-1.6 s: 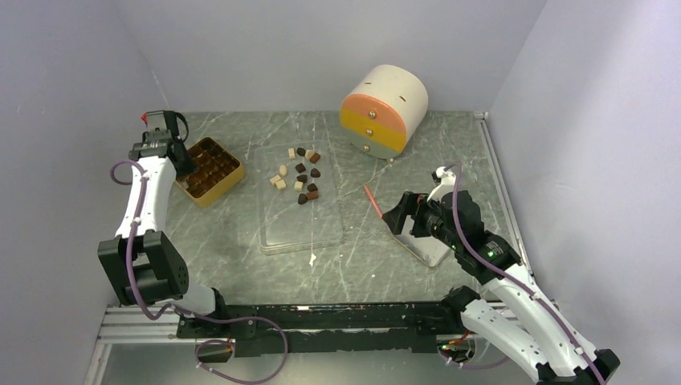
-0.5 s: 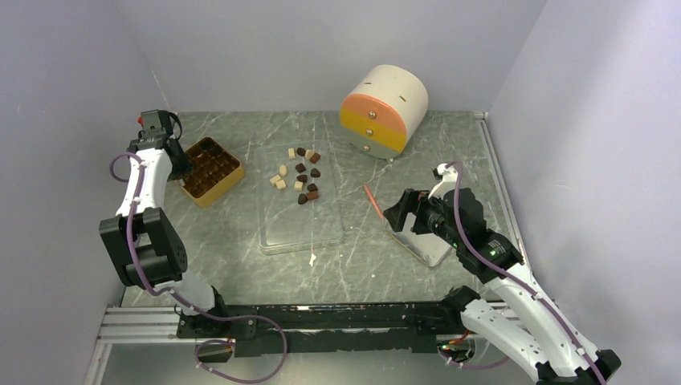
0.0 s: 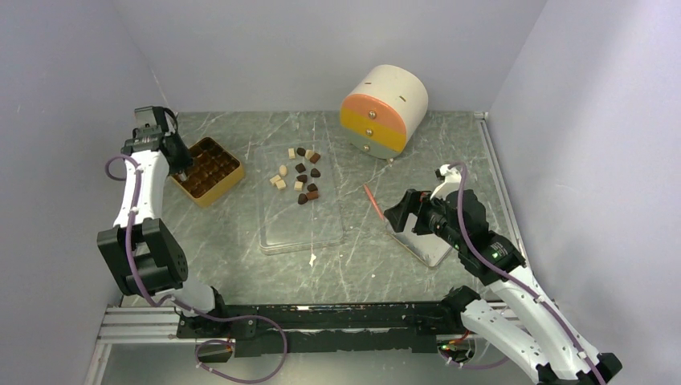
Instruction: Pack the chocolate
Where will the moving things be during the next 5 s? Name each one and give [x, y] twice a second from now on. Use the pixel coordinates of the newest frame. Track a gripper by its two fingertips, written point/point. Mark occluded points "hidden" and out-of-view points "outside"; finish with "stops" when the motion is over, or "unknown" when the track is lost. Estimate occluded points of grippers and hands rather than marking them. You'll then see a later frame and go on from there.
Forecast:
black-tipped metal tongs: [181, 163] [222, 170] [258, 177] [266, 186] [268, 190] [268, 190] [267, 190] [262, 188] [248, 176] [226, 164] [216, 162]
robot's left gripper: [181, 169]/[189, 166] [218, 164]/[226, 162] [252, 186]/[260, 186] [258, 193]/[266, 194] [260, 197]/[268, 198] [261, 196]/[269, 198] [261, 198]/[268, 199] [259, 196]/[265, 197] [245, 178]/[252, 179] [210, 167]/[216, 166] [213, 168]/[219, 166]

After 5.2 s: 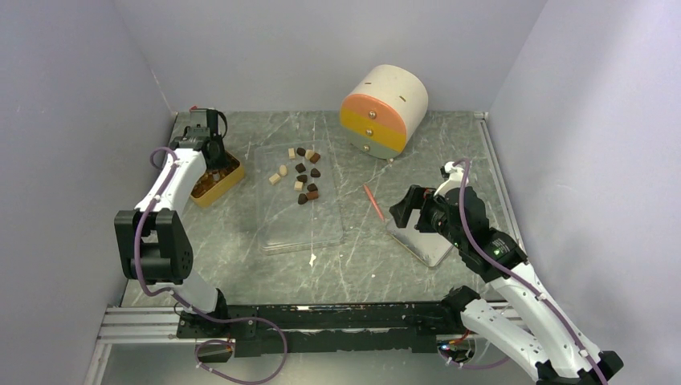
black-tipped metal tongs: [217, 162] [217, 162] [222, 159] [241, 160] [264, 170] [264, 177] [265, 180] [266, 182] [265, 181] [257, 172] [228, 166]
robot's left gripper: [213, 167]/[220, 165] [212, 167]/[222, 165] [215, 163]/[224, 161] [236, 161]/[246, 160] [257, 174]/[266, 175] [256, 181]/[265, 182] [259, 184]/[267, 186] [258, 186]/[266, 187] [259, 187]/[265, 188] [252, 176]/[258, 177] [222, 171]/[228, 170]

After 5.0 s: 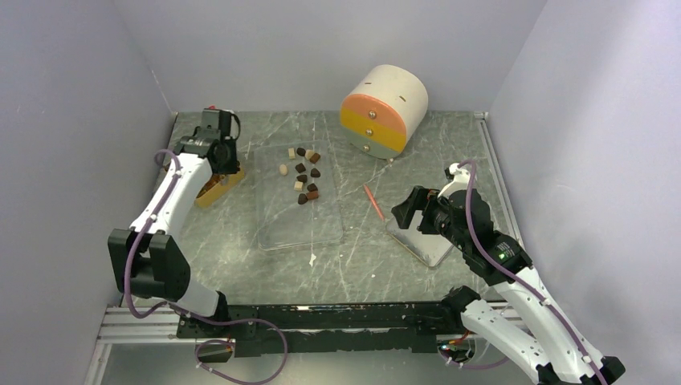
black-tipped metal tongs: [229, 166] [212, 167] [211, 167] [212, 168] [219, 164] [265, 168] [277, 177] stops
robot's left gripper: [224, 170]/[230, 170] [207, 171]/[213, 170] [206, 175]/[215, 173] [206, 175]/[215, 173] [215, 166]/[223, 165] [258, 172]/[266, 173] [267, 181]/[277, 183] stops

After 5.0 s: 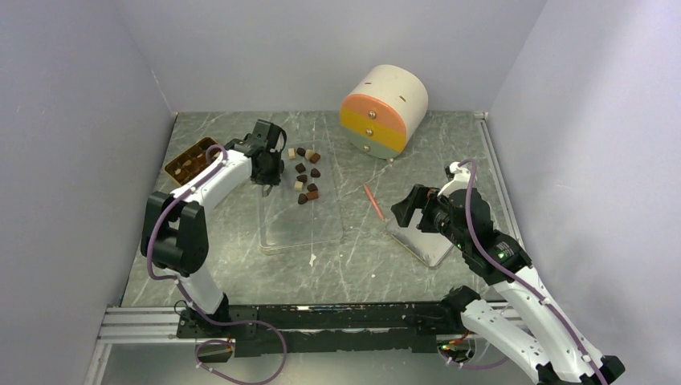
black-tipped metal tongs: [273, 179] [275, 178] [270, 173] [246, 160] [207, 159] [203, 161] [203, 163] [211, 160] [226, 159] [264, 165] [279, 180]
robot's left gripper: [268, 184]/[275, 184] [270, 184]/[276, 185] [268, 183]/[274, 183] [235, 163]/[242, 163] [205, 164]/[212, 162] [198, 170]/[205, 168] [200, 171]/[209, 168] [203, 168]/[212, 166] [220, 164]/[228, 162] [261, 178]/[270, 178] [277, 189]/[287, 191]

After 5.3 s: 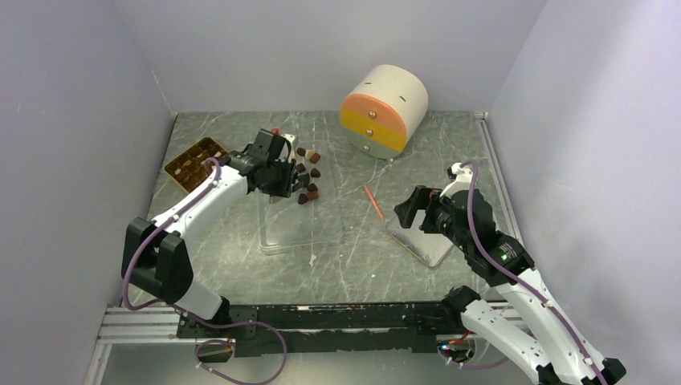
black-tipped metal tongs: [288, 189] [288, 192] [288, 194] [287, 196] [285, 198] [281, 195] [275, 192] [266, 187] [262, 186] stops
square white chocolate: [298, 185] [297, 185] [297, 184] [296, 183] [295, 181] hidden hidden hidden [275, 178] hidden hidden
robot's left gripper: [281, 192]/[290, 194] [278, 196]/[288, 198] [280, 198]/[289, 200] [278, 199]/[287, 201] [276, 203]/[285, 204] [277, 206]/[284, 207] [272, 198]/[278, 199] [248, 181]/[255, 181] [255, 186]/[263, 186] [255, 200]/[263, 200] [255, 199]/[261, 199]

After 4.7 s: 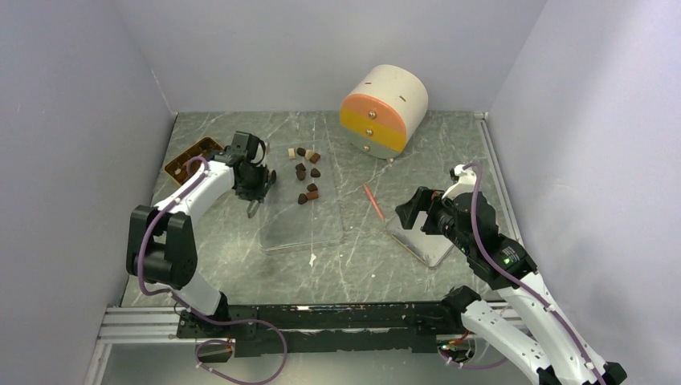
black-tipped metal tongs: [261, 194] [255, 186] [228, 177] [199, 183] [196, 185] [198, 185] [199, 183] [200, 180] [211, 181] [259, 192] [289, 201]
robot's left gripper: [257, 200]/[263, 201] [252, 190]/[258, 191] [224, 179]/[230, 178] [198, 187]/[204, 185] [196, 190]/[202, 188] [198, 192]/[205, 189] [199, 185]/[205, 182] [199, 186]/[205, 183] [210, 184]/[216, 181] [261, 186]/[269, 186] [279, 210]/[289, 212]

